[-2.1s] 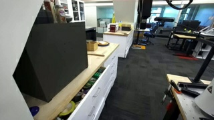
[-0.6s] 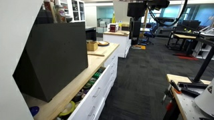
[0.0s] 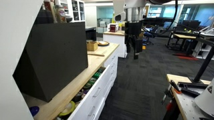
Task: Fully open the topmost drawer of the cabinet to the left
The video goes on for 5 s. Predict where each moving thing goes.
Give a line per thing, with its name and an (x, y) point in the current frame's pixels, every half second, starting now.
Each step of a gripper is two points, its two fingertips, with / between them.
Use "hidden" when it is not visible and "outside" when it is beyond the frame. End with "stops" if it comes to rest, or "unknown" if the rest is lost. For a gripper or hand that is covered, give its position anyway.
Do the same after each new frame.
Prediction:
black two-finger gripper: (136, 59)/(128, 52) (135, 60)/(128, 53) (131, 70)/(123, 62) (128, 83)/(119, 74) (126, 91)/(115, 81) (125, 91)/(114, 82) (123, 96)/(112, 87) (119, 103)/(107, 94) (109, 103)/(98, 94) (101, 100)/(92, 92) (97, 99)/(88, 90)

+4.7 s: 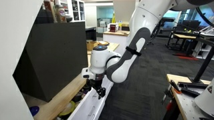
white drawer with tape rolls: (86, 95) (86, 95) (86, 95) (86, 95) (86, 95) (87, 96) (88, 96) (92, 97) (97, 98) stops
black two-finger gripper: (99, 99)/(90, 90) (96, 98)/(87, 90) (95, 97)/(86, 90) (94, 98)/(86, 91) (93, 97)/(86, 92) (92, 96)/(88, 93) (95, 97)/(92, 95) (107, 100)/(104, 99) (121, 105)/(117, 103) (122, 108)/(112, 102) (121, 107)/(107, 99)

